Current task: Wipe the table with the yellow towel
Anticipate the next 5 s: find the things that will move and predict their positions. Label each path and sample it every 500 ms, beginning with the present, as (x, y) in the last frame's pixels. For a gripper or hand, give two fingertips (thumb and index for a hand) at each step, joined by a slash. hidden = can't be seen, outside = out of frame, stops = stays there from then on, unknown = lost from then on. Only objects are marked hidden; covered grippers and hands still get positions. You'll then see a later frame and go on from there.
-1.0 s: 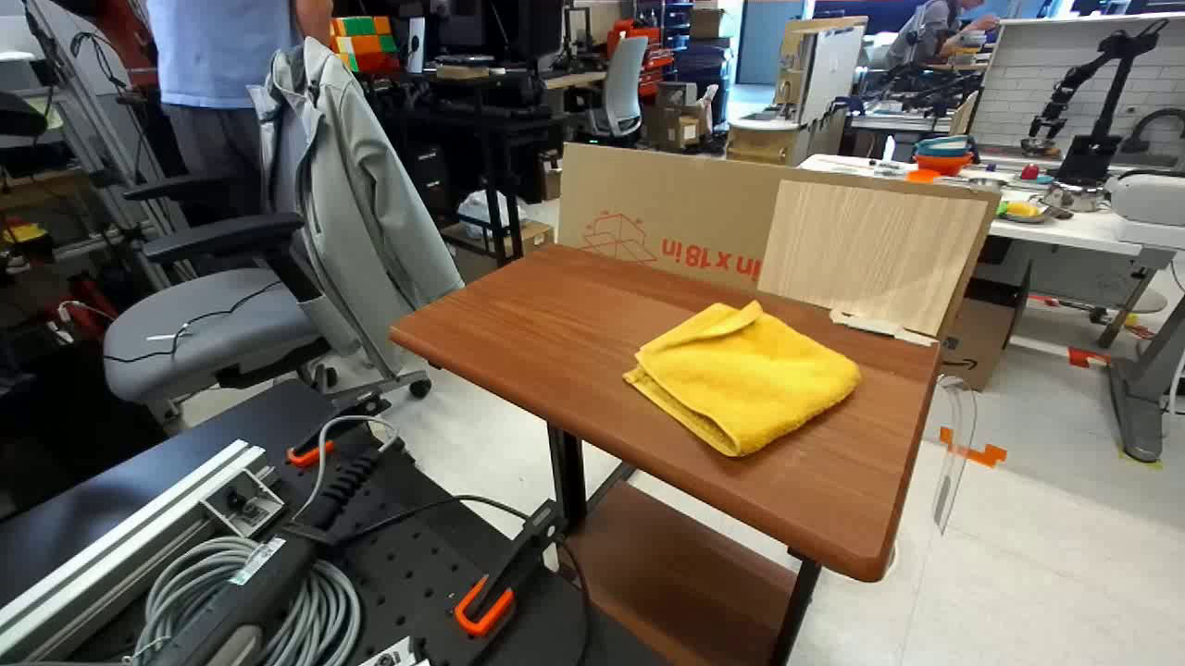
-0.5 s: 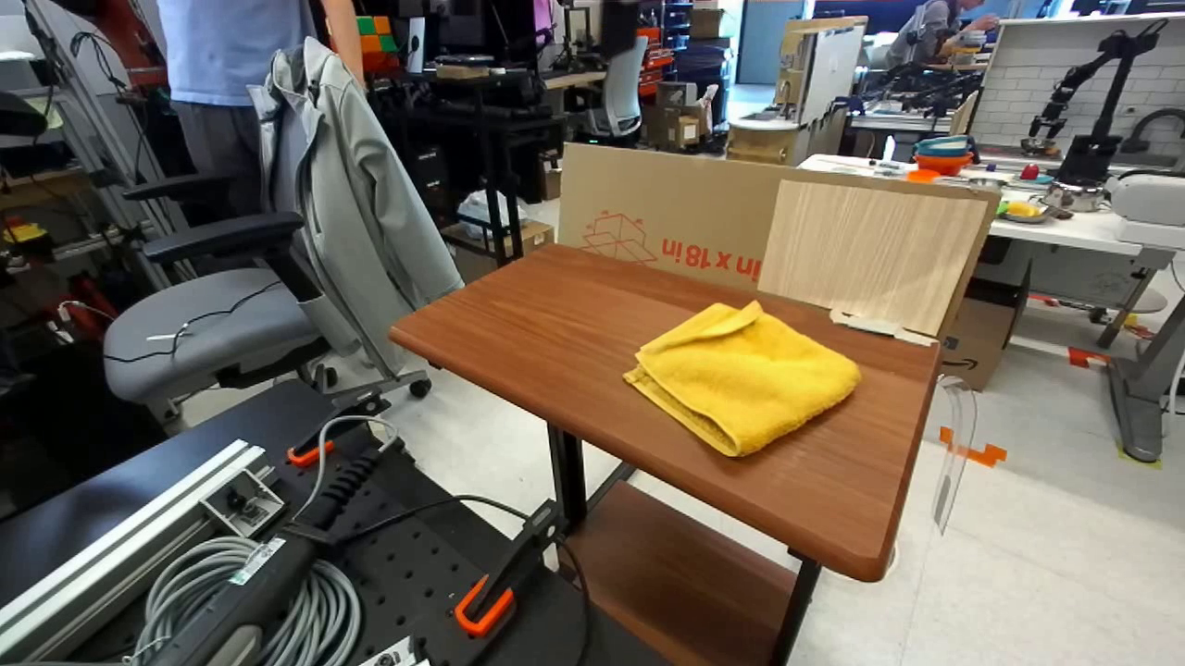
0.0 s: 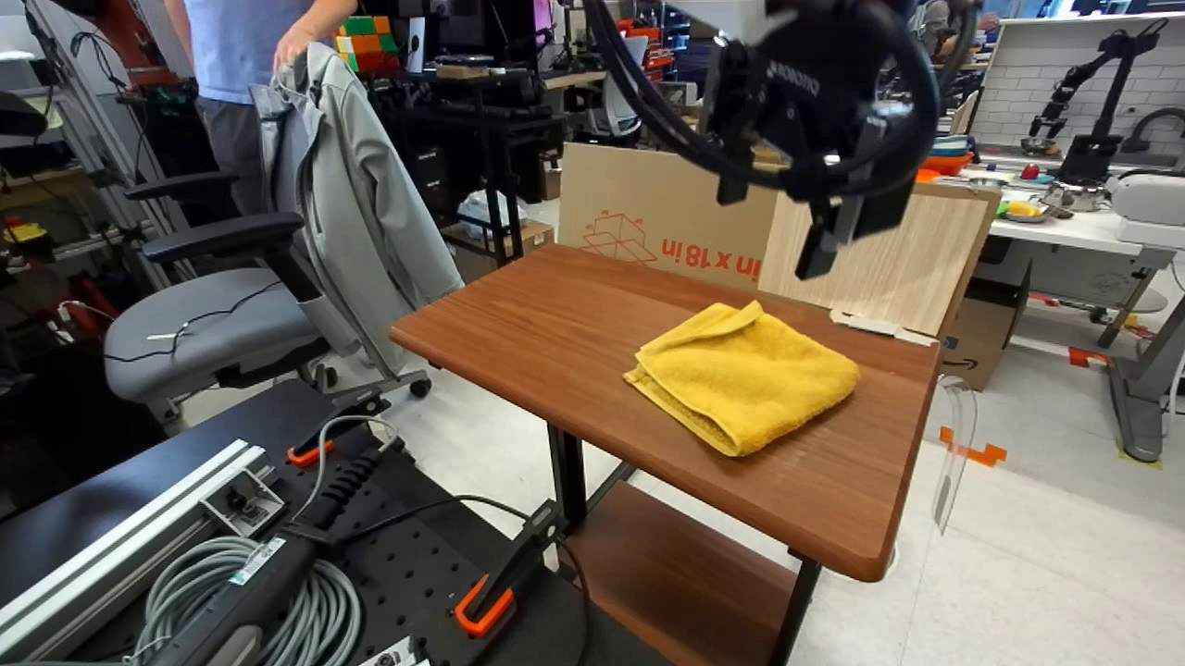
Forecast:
yellow towel: (743, 376) (743, 376) (743, 376) (749, 378) (761, 381) (833, 378) (791, 351) (693, 311) (589, 287) (526, 299) (563, 337)
grey office chair with jacket: (293, 250) (310, 250) (326, 250) (335, 250) stops
hand on the right: (278, 61)/(276, 78) (285, 74)/(287, 89) (293, 87)/(297, 101) (302, 142)/(309, 156) (311, 224)/(322, 240) (300, 234)/(317, 249) outside outside outside outside outside
hand on the left: outside outside (204, 117)/(207, 131) (184, 127)/(186, 142) (150, 144)/(150, 159) (95, 189)/(95, 205) outside outside outside outside outside
gripper: (808, 275)/(732, 208) (842, 356)/(780, 285) (771, 336)/(728, 276) (750, 390)/(721, 341) (767, 416)/(740, 366) (846, 411)/(826, 358) (844, 403)/(835, 355) (744, 344)/(733, 304) (598, 314)/(581, 278) (525, 323)/(500, 284) (559, 367)/(533, 323)

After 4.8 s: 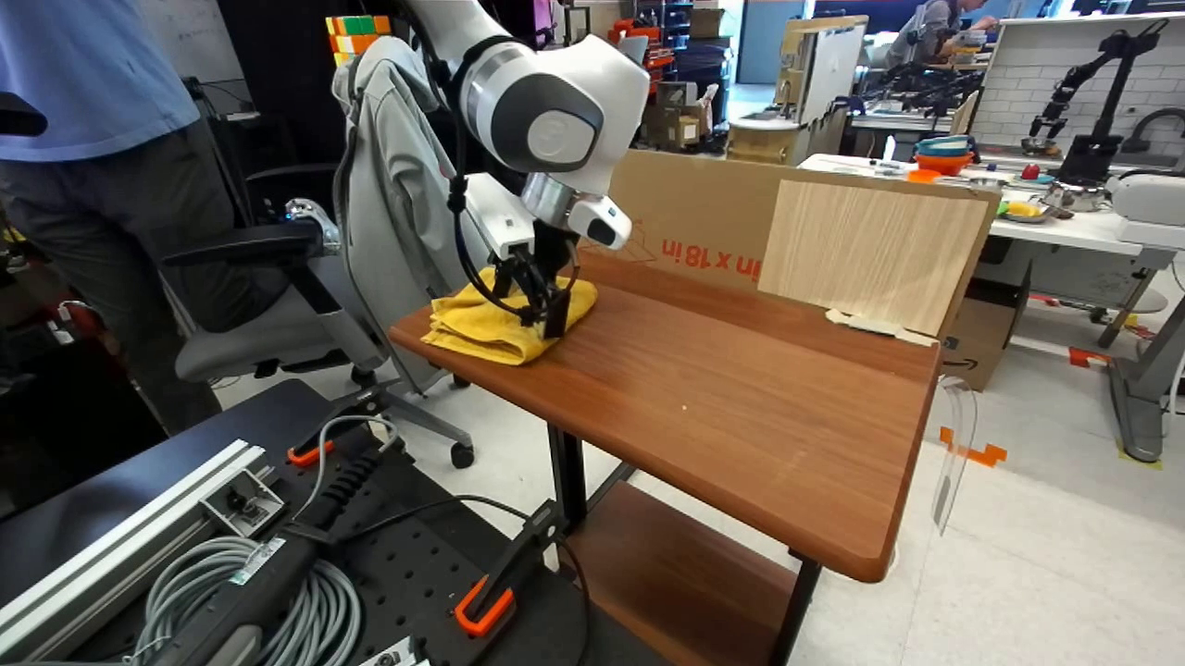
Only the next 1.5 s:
yellow towel: (509, 316) (644, 367) (746, 414) (782, 435)
gripper: (522, 344)/(497, 304) (659, 404)/(632, 349) (748, 437)/(717, 373) (841, 476)/(808, 399)

